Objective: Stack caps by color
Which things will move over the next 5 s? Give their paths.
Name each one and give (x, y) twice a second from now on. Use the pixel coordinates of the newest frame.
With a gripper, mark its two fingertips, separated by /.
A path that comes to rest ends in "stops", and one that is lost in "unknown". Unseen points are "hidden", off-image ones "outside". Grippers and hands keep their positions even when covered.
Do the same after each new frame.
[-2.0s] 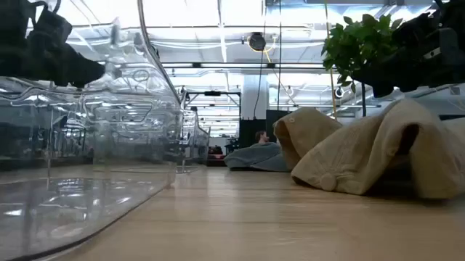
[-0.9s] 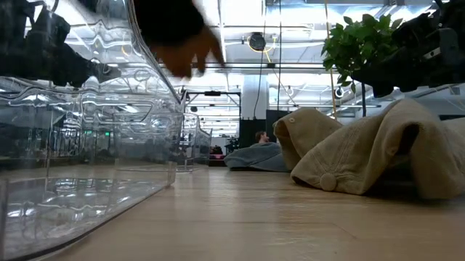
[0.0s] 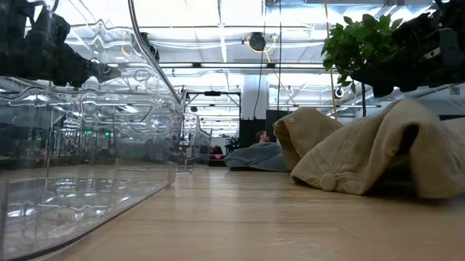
tan cap: (320, 141) (320, 141) (320, 141) (320, 141) (320, 141) (320, 141) (320, 141) (320, 141) (320, 141) (315, 141) (305, 137)
robot's right gripper: (355, 85)/(355, 85) (355, 85)/(355, 85) (355, 85)/(355, 85) (352, 77)/(352, 77) (344, 31)/(339, 41) (405, 97)/(402, 102) (432, 136)/(429, 137) (436, 150)/(432, 149) (435, 149)/(435, 149) (421, 116)/(421, 116) (387, 68)/(387, 68)

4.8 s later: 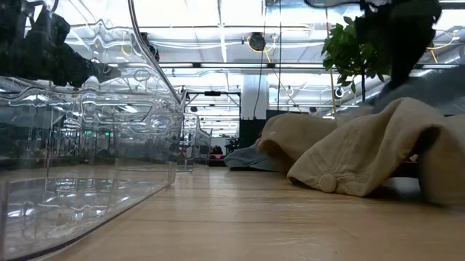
dark gray cap: (429, 102) (396, 67) (370, 51) (344, 36) (318, 25) (292, 32) (280, 31) (267, 30) (264, 29) (261, 27) (258, 25)
tan cap: (310, 140) (298, 133) (308, 137) (318, 141) (325, 145) stops
robot's left gripper: (122, 69)/(119, 67) (122, 69)/(119, 67) (122, 69)/(119, 67) (122, 69)/(119, 67) (122, 69)/(119, 67) (122, 55)/(120, 50) (122, 24)/(119, 15) (181, 11)/outside (203, 23)/outside (221, 20)/outside outside
robot's right gripper: (396, 84)/(396, 84) (378, 48)/(378, 48) (346, 28)/(346, 28) (321, 10)/(321, 10) (317, 6)/(317, 6) (290, 11)/(290, 11) (277, 8)/(277, 8) (271, 11)/(271, 11) (265, 0)/(265, 0) (261, 1)/(261, 1) (260, 5)/(260, 5)

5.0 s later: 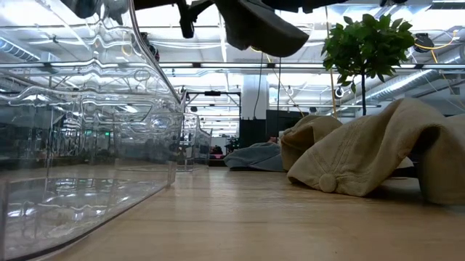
dark gray cap: (258, 25) (258, 25) (258, 25) (258, 25) (212, 35) (187, 37) (187, 32) (181, 31) (189, 21) (196, 11) (195, 12)
robot's left gripper: outside outside (225, 8)/outside outside outside outside outside outside outside outside outside
robot's right gripper: (260, 5)/(260, 5) (261, 6)/(261, 6) (261, 6)/(261, 6) (261, 7)/(261, 7) (260, 8)/(261, 8) (260, 13)/(263, 17) (260, 30)/(262, 41) (246, 45)/(244, 58) (249, 19)/(239, 38) outside/(239, 21) outside/(235, 18)

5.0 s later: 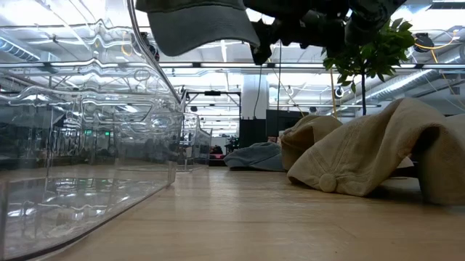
dark gray cap: (195, 12) (198, 9) (202, 6) (206, 2) (191, 48) (177, 94) (174, 109) (171, 123) (169, 138) (170, 141) (171, 144)
robot's right gripper: outside/(235, 18) (241, 12)/(241, 12) (236, 22)/(236, 22) outside (196, 35)/(196, 35) (190, 79)/(190, 79) (186, 95)/(186, 95) (188, 107)/(188, 108) (190, 114)/(193, 121) (207, 122)/(212, 123) (202, 82)/(207, 83)

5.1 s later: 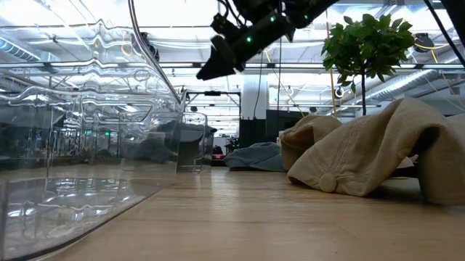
robot's left gripper: outside outside outside outside outside (173, 22)/(178, 14) (174, 21)/(175, 18) (168, 28)/(169, 26) (170, 48)/(171, 47) (182, 103)/(182, 103) (185, 146)/(185, 146)
robot's right gripper: (200, 76)/(205, 77) (198, 95)/(198, 95) (260, 36)/(260, 36) (319, 22)/(319, 22) (324, 23)/(324, 23) (333, 84)/(333, 84) (335, 41)/(335, 41) (324, 5)/(324, 5) (324, 8)/(324, 8) (318, 16)/(318, 16) (317, 17)/(317, 17)

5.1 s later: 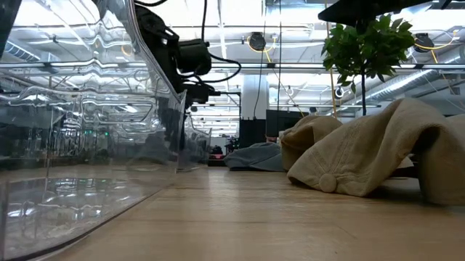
robot's left gripper: (186, 146)/(187, 146) (186, 76)/(187, 76) (160, 7)/(160, 6) outside (135, 0)/outside (135, 15)/(134, 13) (139, 12)/(139, 11) stops
robot's right gripper: (317, 17)/(317, 17) (317, 17)/(317, 17) (317, 17)/(317, 17) (317, 17)/(317, 17) (317, 17)/(317, 17) (317, 17)/(317, 17) (312, 26)/(312, 26) (294, 81)/(294, 82) (285, 129)/(290, 130) (273, 147)/(280, 149) (271, 148)/(277, 148)

